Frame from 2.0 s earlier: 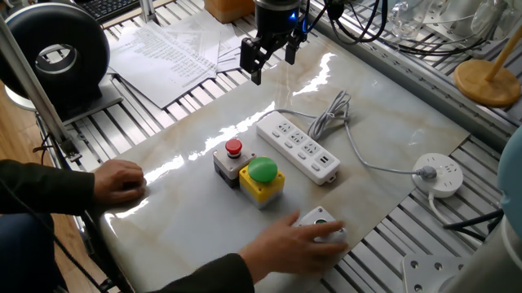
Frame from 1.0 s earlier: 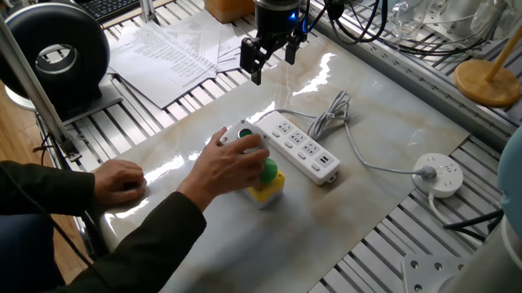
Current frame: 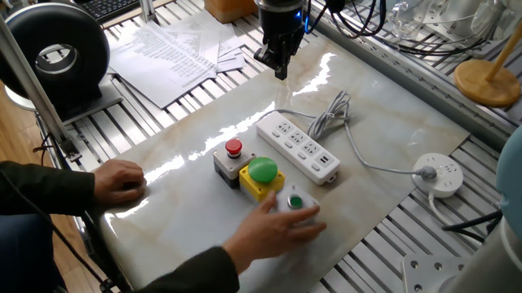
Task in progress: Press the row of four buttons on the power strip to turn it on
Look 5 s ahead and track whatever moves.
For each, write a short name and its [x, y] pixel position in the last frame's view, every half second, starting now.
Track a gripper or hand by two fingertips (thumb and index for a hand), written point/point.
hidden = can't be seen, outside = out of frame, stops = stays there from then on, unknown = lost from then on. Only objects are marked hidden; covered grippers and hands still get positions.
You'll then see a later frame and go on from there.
hand on the right: [272, 192]/[318, 209] [184, 278]/[205, 272] [190, 282]/[199, 287] [200, 273]/[205, 282] stops
gripper: [280, 78]/[281, 78] [269, 83]/[269, 82] [252, 91]/[253, 91] [254, 87]/[254, 87] [258, 80]/[258, 80] [258, 78]/[258, 78] [258, 93]/[258, 93] [262, 110]/[262, 110] [273, 113]/[273, 112] [274, 121]/[275, 120] [276, 129]/[276, 128]

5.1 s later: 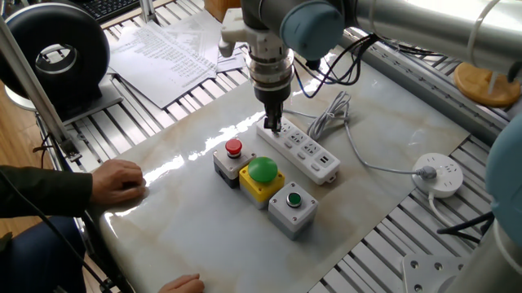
gripper: [276, 130]/[276, 130] [275, 135]/[276, 135] [275, 136]/[275, 135] [279, 130]/[280, 129] [284, 139]/[284, 139] [288, 146]/[288, 146] [286, 149]/[286, 148] [293, 134]/[293, 134] [292, 136]/[292, 136] [299, 147]/[299, 147] [302, 155]/[302, 155]

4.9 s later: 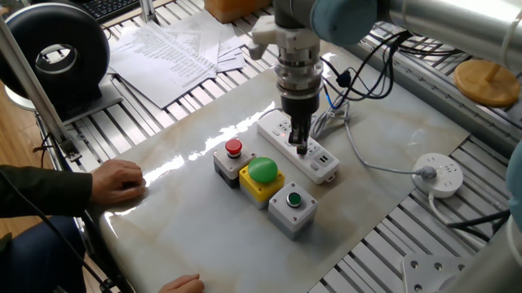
gripper: [301, 152]/[302, 152] [301, 158]/[301, 158] [306, 141]/[306, 141] [311, 147]/[311, 146] [314, 159]/[314, 159] [312, 166]/[312, 166] [313, 168]/[313, 168] [319, 154]/[319, 154] [320, 162]/[320, 162] [316, 167]/[316, 166] [312, 169]/[312, 169]

